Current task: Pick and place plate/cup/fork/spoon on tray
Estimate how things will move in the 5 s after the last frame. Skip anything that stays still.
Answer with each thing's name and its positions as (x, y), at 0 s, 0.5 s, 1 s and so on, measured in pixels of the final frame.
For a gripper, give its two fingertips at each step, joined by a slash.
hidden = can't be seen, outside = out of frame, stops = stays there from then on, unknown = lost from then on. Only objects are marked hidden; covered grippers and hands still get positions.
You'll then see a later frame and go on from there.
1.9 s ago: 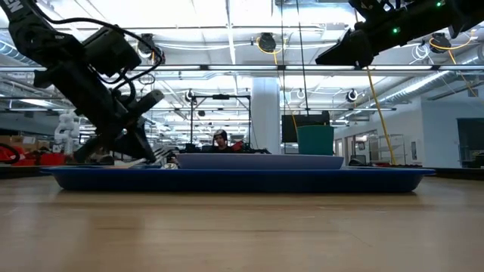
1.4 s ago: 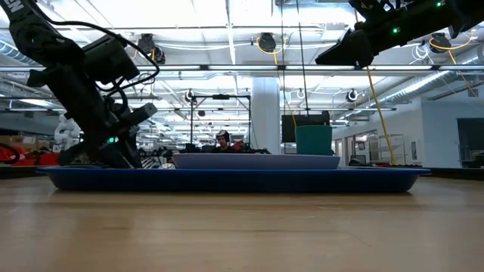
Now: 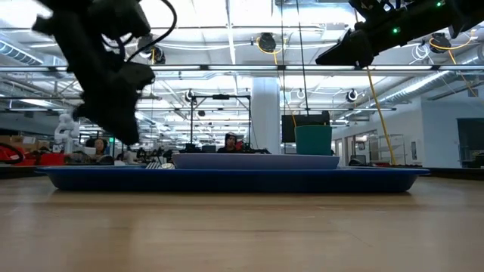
robot's left gripper: (141, 147)/(146, 144) (118, 148)/(126, 146) (139, 144)/(147, 141) (132, 147)/(141, 145) (125, 166)/(141, 166) (124, 171)/(139, 171) (120, 171)/(134, 172) (115, 180)/(129, 181) (120, 181)/(124, 181) (121, 179)/(123, 179) (127, 170)/(129, 170)

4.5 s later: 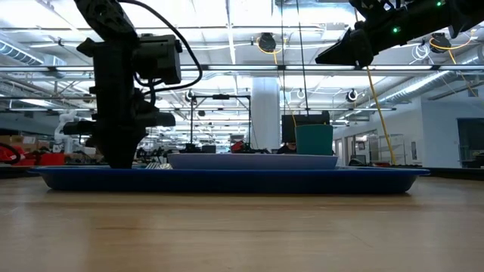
robot's left gripper: (121, 179)/(123, 179) (127, 170)/(129, 170) (131, 168)/(132, 168) (131, 177)/(134, 176) (131, 177)/(134, 177) (130, 177)/(137, 176) (127, 177)/(140, 176) (137, 167)/(150, 166) (142, 136)/(153, 136) (187, 80)/(194, 84) (201, 86)/(207, 86)
robot's right gripper: (316, 60)/(319, 57) (316, 60)/(319, 57) (316, 60)/(319, 57) (316, 60)/(319, 57) (316, 60)/(319, 57) (316, 60)/(319, 57) (316, 60)/(319, 57) (316, 60)/(319, 57) (316, 58)/(318, 54) (316, 55)/(319, 50) (339, 83)/(343, 80)

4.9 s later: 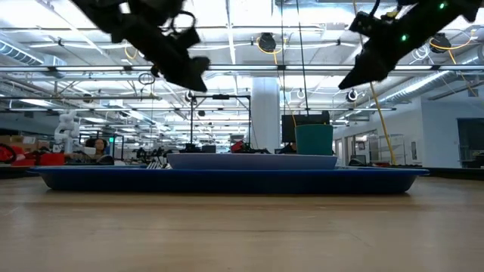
robot's left gripper: (200, 93)/(206, 95) (186, 115)/(192, 114) (183, 148)/(189, 146) (174, 171)/(181, 170) (174, 173)/(181, 173) (174, 174)/(181, 174) (172, 175)/(179, 175) (165, 176)/(172, 177) (157, 167)/(164, 168) (188, 127)/(194, 127) (217, 66)/(219, 60)
robot's right gripper: (339, 87)/(342, 83) (337, 75)/(343, 74) (333, 72)/(340, 73) (331, 69)/(337, 69) (332, 70)/(338, 70) (332, 70)/(338, 70) (332, 70)/(338, 70) (336, 75)/(342, 75) (338, 79)/(344, 79) (336, 77)/(341, 78) (341, 36)/(340, 44)

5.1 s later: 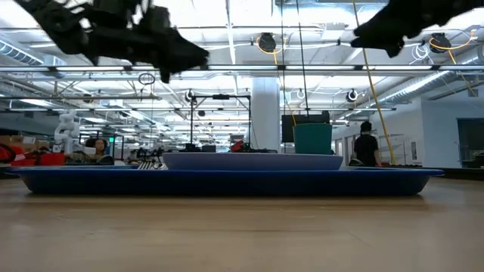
robot's left gripper: (211, 62)/(212, 56) (165, 57)/(164, 49) (147, 60)/(143, 52) (141, 53)/(133, 46) (138, 60)/(135, 57) (124, 59)/(123, 59) (107, 46)/(107, 46) (102, 53)/(102, 53) stops
robot's right gripper: (351, 34)/(349, 44) (380, 44)/(375, 55) (401, 39)/(388, 51) (403, 50)/(388, 62) (390, 64)/(389, 64) (390, 76)/(390, 76) (392, 75)/(392, 75) stops

